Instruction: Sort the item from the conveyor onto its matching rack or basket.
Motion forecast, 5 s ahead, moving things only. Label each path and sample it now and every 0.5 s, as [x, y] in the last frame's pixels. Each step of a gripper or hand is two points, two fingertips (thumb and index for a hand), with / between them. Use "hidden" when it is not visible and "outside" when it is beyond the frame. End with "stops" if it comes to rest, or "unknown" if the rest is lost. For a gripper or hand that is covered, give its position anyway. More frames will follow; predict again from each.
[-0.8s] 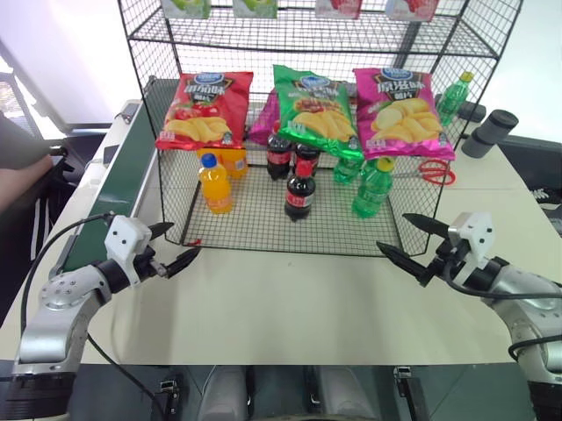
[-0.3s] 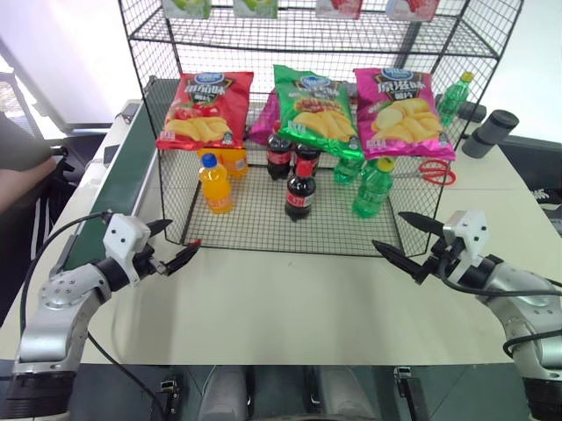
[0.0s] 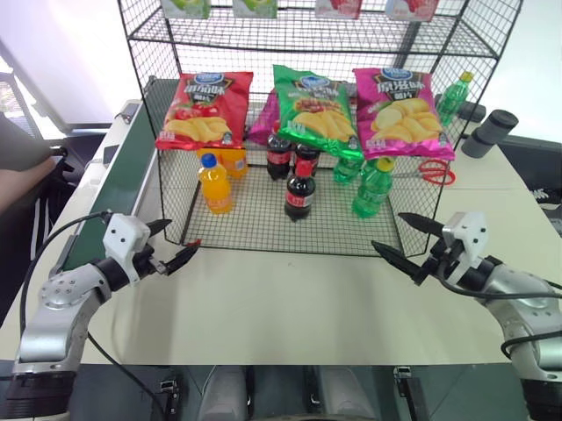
cola bottle with red cap: [299, 190] [299, 190] [299, 190] [299, 190] [297, 189] [232, 136] [168, 84] [141, 61] [142, 78] [136, 96] [125, 114]
left gripper: [173, 220]/[200, 245] [172, 223]/[200, 246] [174, 222]/[201, 246] [175, 221]/[203, 245] [177, 222]/[204, 245] [170, 217]/[199, 237] [163, 211]/[194, 229] [137, 204]/[173, 216] [81, 205]/[126, 205] [63, 205]/[112, 200] [71, 205]/[119, 201]
right gripper: [398, 214]/[371, 241] [394, 216]/[369, 242] [391, 217]/[366, 243] [389, 218]/[363, 244] [386, 219]/[361, 246] [384, 215]/[359, 242] [382, 211]/[357, 237] [376, 208]/[350, 235] [356, 209]/[333, 237] [339, 212]/[317, 242] [323, 217]/[304, 250]
human hand: outside outside outside outside [299, 156]/[313, 167] [226, 108]/[242, 109] [153, 60]/[171, 52] [114, 44]/[131, 31] [71, 88]/[89, 75] outside outside

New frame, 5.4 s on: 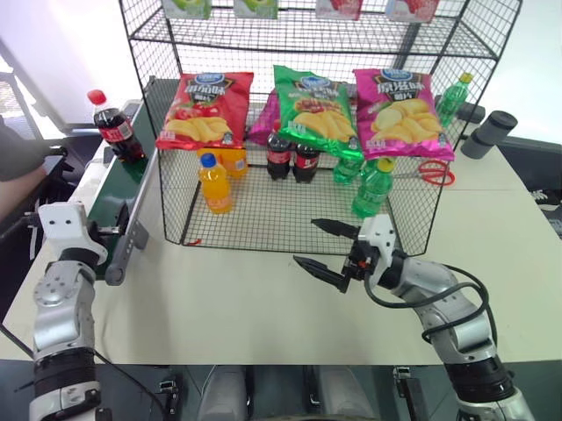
cola bottle with red cap: [117, 129] [106, 157] [86, 188] [73, 201] [150, 206] [238, 217] [297, 228] [313, 211] [309, 198] [301, 193] [303, 193]
left gripper: [77, 205]/[125, 202] [76, 209]/[122, 205] [72, 209]/[118, 205] [65, 207]/[111, 202] [142, 211]/[182, 219] [232, 218]/[261, 243] [294, 225]/[308, 261] [262, 220]/[282, 253] [245, 218]/[269, 246] [241, 217]/[268, 242] [240, 215]/[266, 241]
right gripper: [311, 221]/[292, 256] [307, 221]/[289, 255] [305, 220]/[287, 255] [304, 220]/[285, 255] [301, 217]/[284, 253] [300, 214]/[283, 248] [300, 215]/[281, 243] [317, 200]/[297, 221] [318, 192]/[293, 203] [321, 192]/[293, 205] [358, 208]/[330, 233]

